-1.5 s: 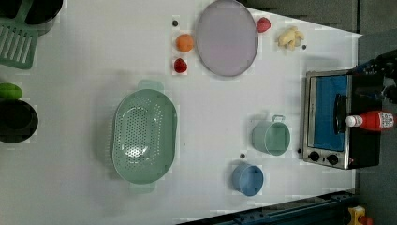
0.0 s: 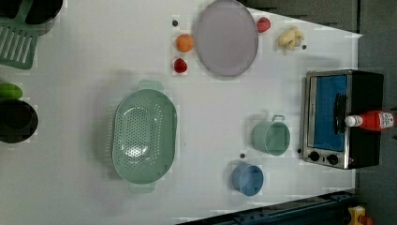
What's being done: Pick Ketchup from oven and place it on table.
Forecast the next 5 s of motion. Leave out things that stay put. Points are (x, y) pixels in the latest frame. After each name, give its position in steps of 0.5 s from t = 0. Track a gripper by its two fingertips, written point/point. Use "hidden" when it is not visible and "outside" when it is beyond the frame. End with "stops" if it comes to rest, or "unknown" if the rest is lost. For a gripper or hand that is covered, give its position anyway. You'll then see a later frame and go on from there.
red ketchup bottle: (374, 121) (374, 120) (374, 120) (374, 120) (369, 117) (331, 109) (292, 100) (278, 113) (265, 121) (252, 121) (250, 121)
robot gripper: outside outside outside (382, 108)/(382, 131) (374, 108)/(376, 127) (335, 96)/(342, 115) (296, 84)/(308, 103) (280, 100)/(292, 116) (268, 105)/(280, 122) (259, 97)/(272, 118) (312, 67)/(322, 93)

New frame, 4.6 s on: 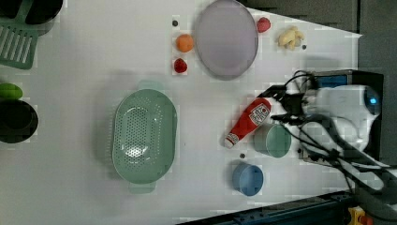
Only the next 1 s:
robot gripper: (257, 96)/(271, 117) (319, 63)/(329, 90) (341, 65)/(353, 96)

